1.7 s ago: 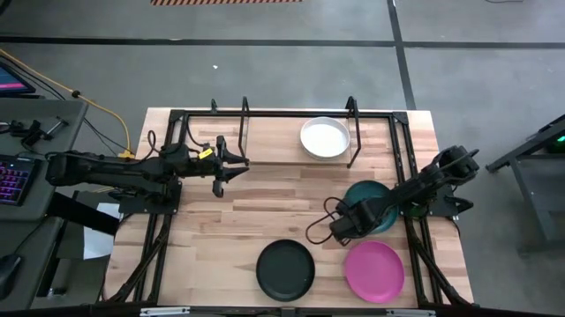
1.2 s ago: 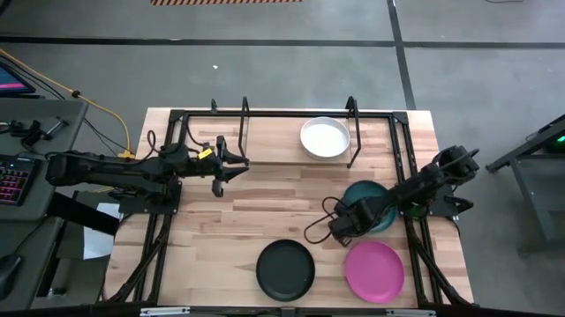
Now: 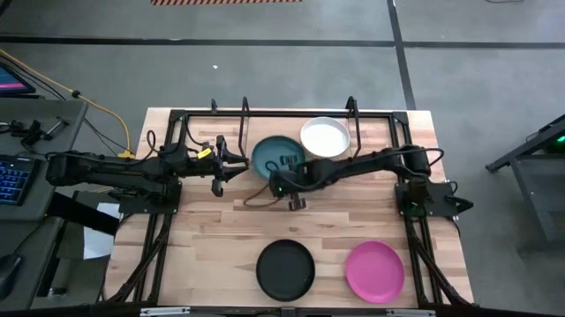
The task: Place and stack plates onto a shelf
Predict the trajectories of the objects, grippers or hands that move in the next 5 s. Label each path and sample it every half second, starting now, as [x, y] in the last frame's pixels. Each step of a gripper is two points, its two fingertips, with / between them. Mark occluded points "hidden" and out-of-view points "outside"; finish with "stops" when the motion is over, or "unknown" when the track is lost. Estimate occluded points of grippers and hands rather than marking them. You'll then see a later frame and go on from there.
teal plate: [278, 158] [277, 145] stops
black plate: [285, 270] [285, 270] [285, 270] [285, 270] [285, 270] [285, 270] [285, 270] [285, 242] [284, 195] [284, 148] [280, 134]
robot's right gripper: [284, 182]/[284, 182] [279, 166]/[279, 166] [276, 164]/[276, 163] [283, 179]/[283, 170] [303, 238]/[305, 228] [303, 253]/[308, 245] [303, 256]/[308, 248] [305, 248]/[305, 248] [308, 189]/[308, 189] [308, 125]/[308, 125] [300, 127]/[300, 127]

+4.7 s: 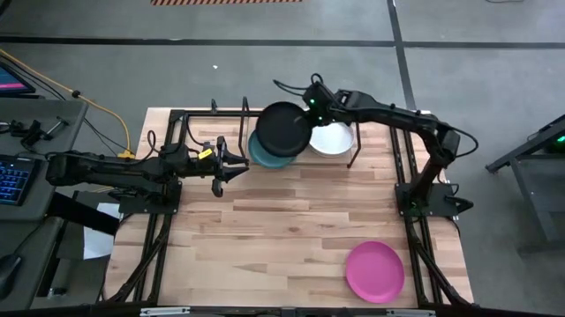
black plate: [283, 129] [277, 136] [275, 143] [274, 147] [274, 147] [274, 147] [274, 147] [274, 147] [274, 147] [274, 147] hidden
pink plate: [374, 272] [374, 272] [374, 272] [374, 272] [374, 272] [374, 272] [374, 272] [374, 272] [371, 277] [318, 247] [293, 205]
robot's right gripper: [306, 119]/[306, 119] [296, 127]/[296, 127] [294, 130]/[295, 129] [291, 132]/[298, 128] [305, 189]/[309, 179] [362, 230]/[366, 220] [371, 244]/[370, 236] [373, 246]/[373, 238] [372, 247]/[372, 247] [324, 229]/[324, 229] [309, 141]/[309, 141]

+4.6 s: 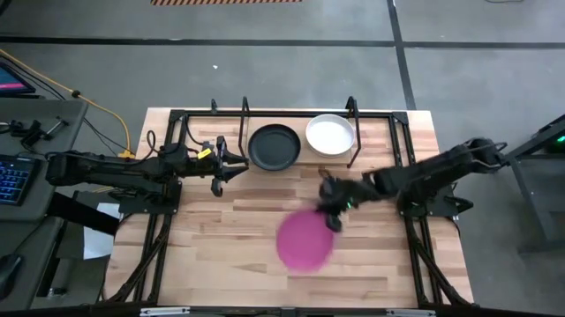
pink plate: [305, 240] [290, 196] [275, 153] [274, 144] stops
robot's left gripper: [250, 160]/[249, 167] [250, 160]/[249, 167] [250, 160]/[249, 167] [250, 161]/[250, 167] [250, 161]/[250, 167] [250, 160]/[250, 167] [250, 161]/[250, 167] [249, 158]/[249, 165] [249, 153]/[250, 160] [229, 157]/[229, 157] [229, 171]/[229, 171]
robot's right gripper: [316, 214]/[316, 214] [308, 135]/[308, 135] [293, 133]/[293, 133] [296, 133]/[296, 133] [297, 127]/[297, 127] [295, 127]/[297, 126] [297, 134]/[305, 127] [303, 170]/[307, 159] [296, 168]/[298, 154] stops

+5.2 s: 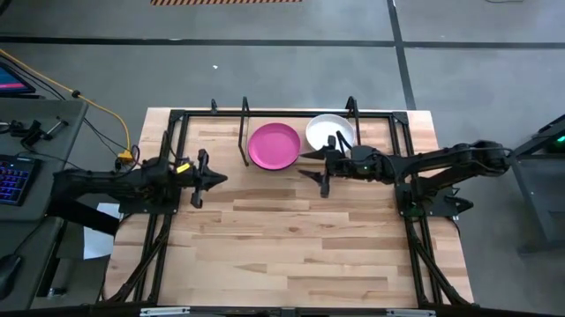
robot's right gripper: [298, 170]/[300, 157] [320, 177]/[322, 164] [344, 174]/[345, 161] [350, 178]/[351, 166] [352, 181]/[353, 169] [352, 176]/[352, 175] [351, 180]/[351, 178] [351, 180]/[351, 178] [357, 175]/[357, 173] stops

